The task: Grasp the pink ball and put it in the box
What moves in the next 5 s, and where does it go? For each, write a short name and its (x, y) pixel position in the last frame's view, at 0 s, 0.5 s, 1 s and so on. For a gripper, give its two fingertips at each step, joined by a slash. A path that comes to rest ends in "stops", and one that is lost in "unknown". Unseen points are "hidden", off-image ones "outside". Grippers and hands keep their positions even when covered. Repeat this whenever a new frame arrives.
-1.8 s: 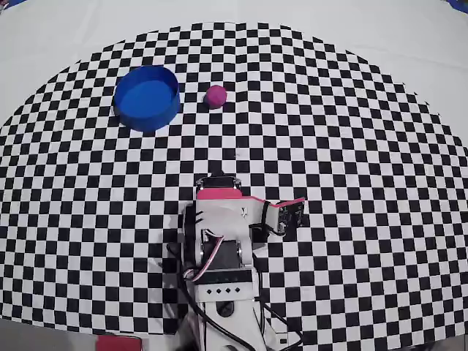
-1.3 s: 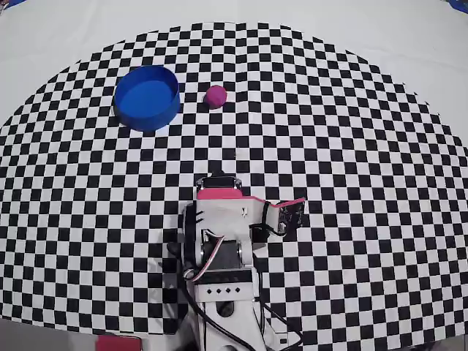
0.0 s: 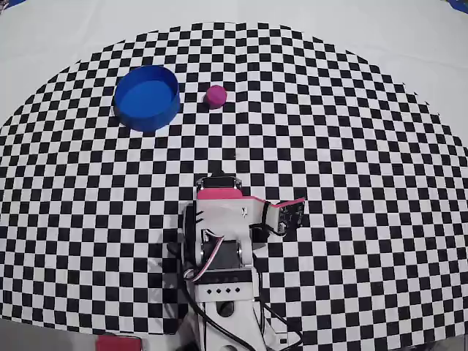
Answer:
gripper: (221, 156)/(221, 156) (221, 156)/(221, 156) (221, 156)/(221, 156) (221, 156)/(221, 156) (221, 156)/(221, 156) (221, 154)/(221, 154) (220, 112)/(219, 108) (226, 103)/(194, 92) (232, 94)/(195, 96) (232, 95)/(195, 98) (232, 98)/(196, 101)

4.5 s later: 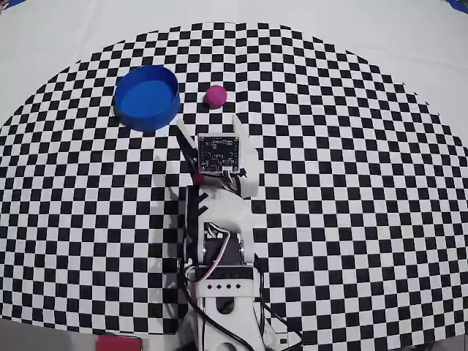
gripper: (232, 95)/(195, 98) (232, 98)/(196, 101) (234, 104)/(199, 107) (229, 110)/(194, 113) (229, 110)/(195, 113) (235, 112)/(201, 115) (234, 109)/(201, 112) (238, 108)/(206, 110) (240, 103)/(208, 105) (242, 94)/(210, 96) (242, 87)/(211, 89)

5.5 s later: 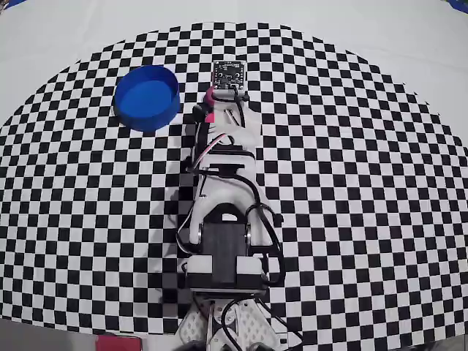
gripper: (242, 80)/(212, 82) (242, 75)/(213, 77) (241, 71)/(213, 73) (238, 68)/(210, 70) (238, 66)/(211, 68) (239, 69)/(212, 71) (238, 61)/(211, 64) (238, 63)/(212, 65) (238, 64)/(212, 66) (238, 64)/(212, 66) (239, 66)/(228, 67)

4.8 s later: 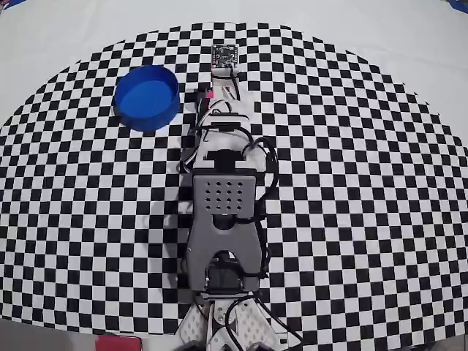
gripper: (239, 66)/(227, 67) (239, 66)/(228, 67) (239, 54)/(227, 55) (239, 47)/(226, 48) (238, 43)/(226, 44) (236, 45)/(223, 46) (212, 46)/(199, 48) (185, 49)/(172, 53) (163, 54)/(151, 59) (154, 57)/(141, 62) (154, 59)/(142, 64)

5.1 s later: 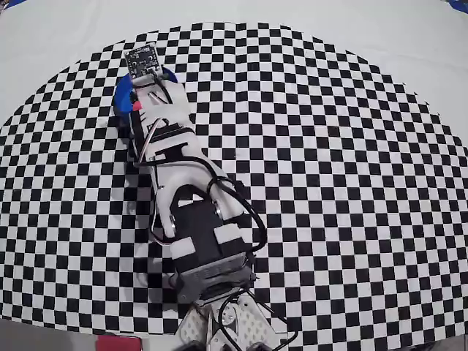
gripper: (153, 59)/(141, 64) (150, 52)/(139, 57) (148, 46)/(137, 51) (148, 47)/(137, 51) (149, 48)/(138, 53) (150, 51)/(139, 56) (150, 53)/(139, 57) (150, 53)/(139, 57) (150, 52)/(134, 59) (151, 50)/(128, 60) (164, 27)/(161, 28)

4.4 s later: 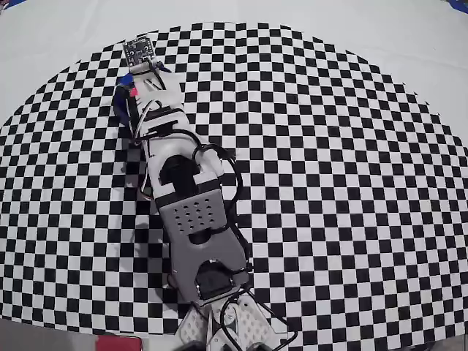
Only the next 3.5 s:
gripper: (149, 51)/(126, 61) (159, 30)/(148, 33) (203, 15)/(203, 15) (241, 59)/(241, 59) (234, 131)/(234, 131) (231, 158)/(231, 158) (227, 160)/(227, 160) (227, 160)/(227, 160)

